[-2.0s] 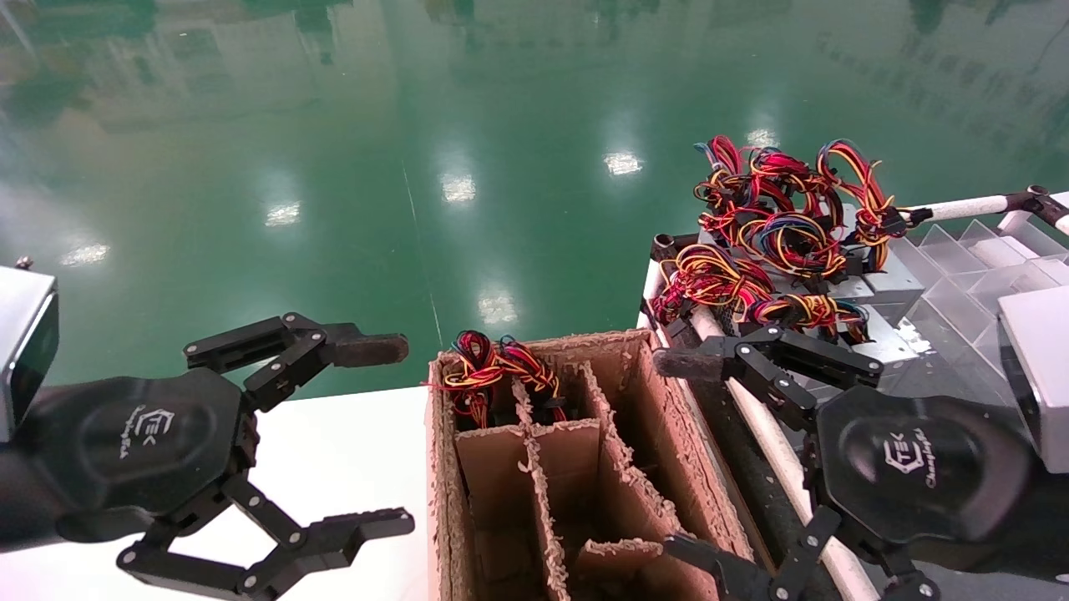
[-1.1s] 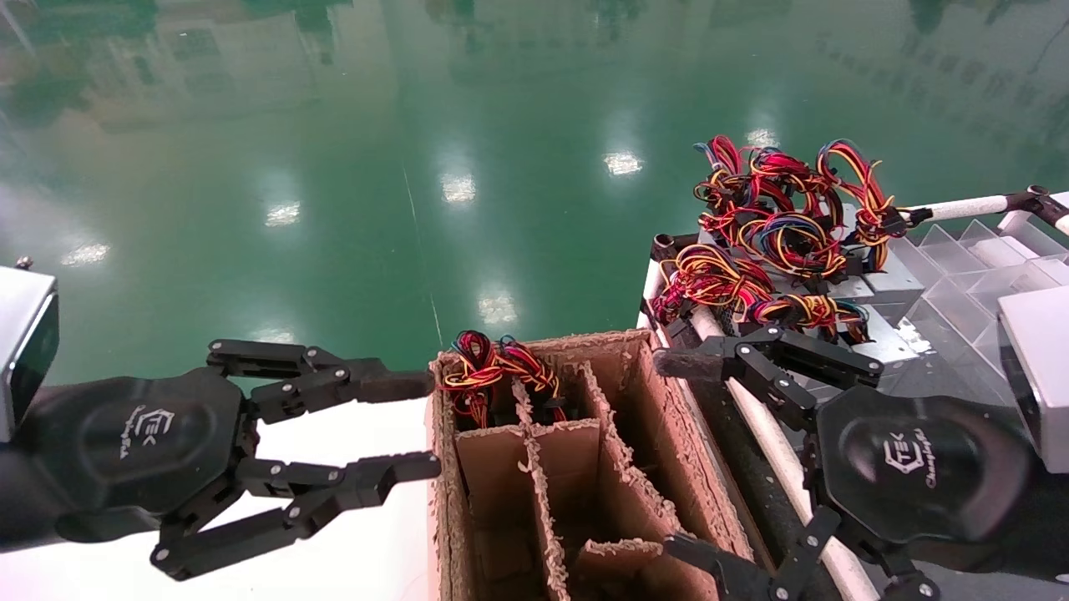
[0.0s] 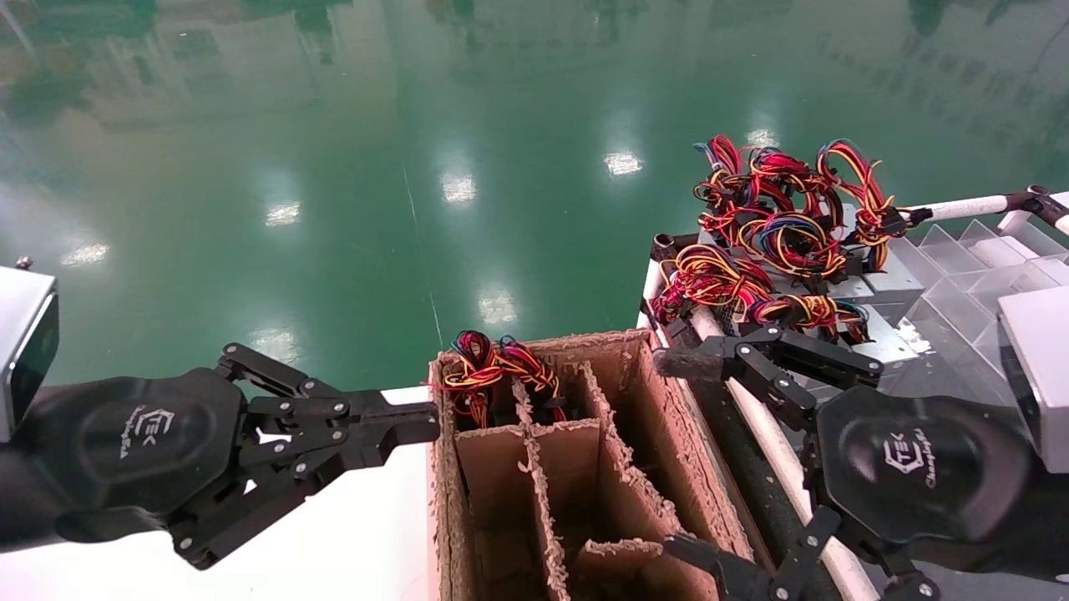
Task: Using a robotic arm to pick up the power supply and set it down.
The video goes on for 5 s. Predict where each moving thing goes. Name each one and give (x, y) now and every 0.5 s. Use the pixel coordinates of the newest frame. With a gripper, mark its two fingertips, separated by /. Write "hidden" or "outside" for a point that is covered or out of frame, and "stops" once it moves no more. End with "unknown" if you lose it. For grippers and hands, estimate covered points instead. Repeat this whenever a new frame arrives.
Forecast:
robot's left gripper: (440, 428)/(440, 418) (439, 442)/(439, 405) (428, 482)/(428, 373) (409, 516)/(412, 351) (402, 526)/(407, 345) stops
robot's right gripper: (644, 548)/(653, 396) (641, 536)/(652, 390) (591, 411)/(624, 318) (571, 366)/(610, 293) (534, 362)/(574, 311) (507, 365)/(547, 320) (507, 374)/(543, 325) (509, 371)/(538, 327) (517, 362)/(533, 339) (522, 352)/(527, 345) (522, 350)/(524, 347)

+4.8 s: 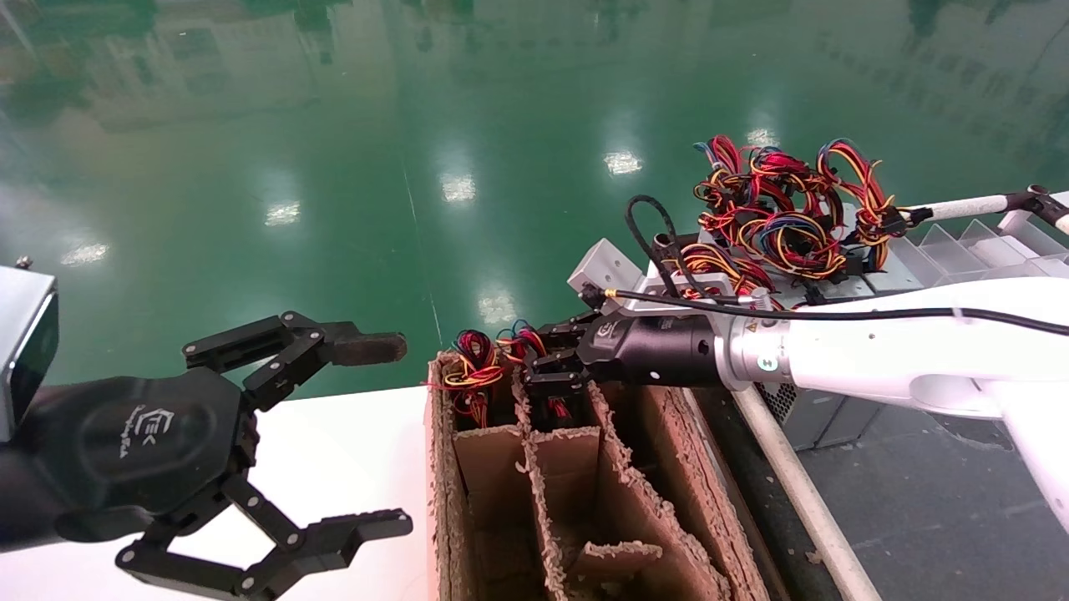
grey power supply with coloured cables: (553, 401) (560, 396) (575, 354) (620, 257) (797, 78) (959, 137) (1035, 226) (1025, 309) (992, 329) (945, 326) (917, 329)
robot's right gripper: (522, 351)/(524, 348) (529, 331)/(531, 328) (562, 242)/(564, 240) (655, 45)/(657, 43) outside outside outside outside (1062, 186)/(1065, 185) (975, 201)/(978, 199) (938, 206)/(940, 205)

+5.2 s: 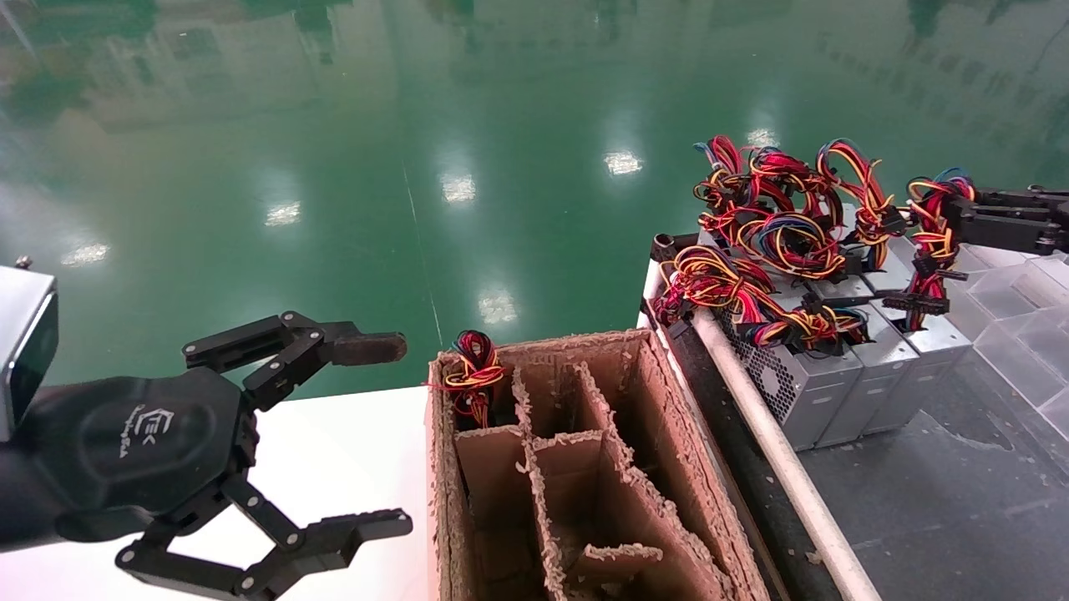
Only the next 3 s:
grey power supply with coloured cables: (912, 331) (918, 335) (899, 349) stops
robot's right gripper: (931, 210)/(933, 208) (928, 214)/(931, 213) (931, 208)/(946, 202) (947, 145)/(978, 132) (894, 176)/(932, 142) (815, 242)/(848, 185) (731, 348)/(754, 262)

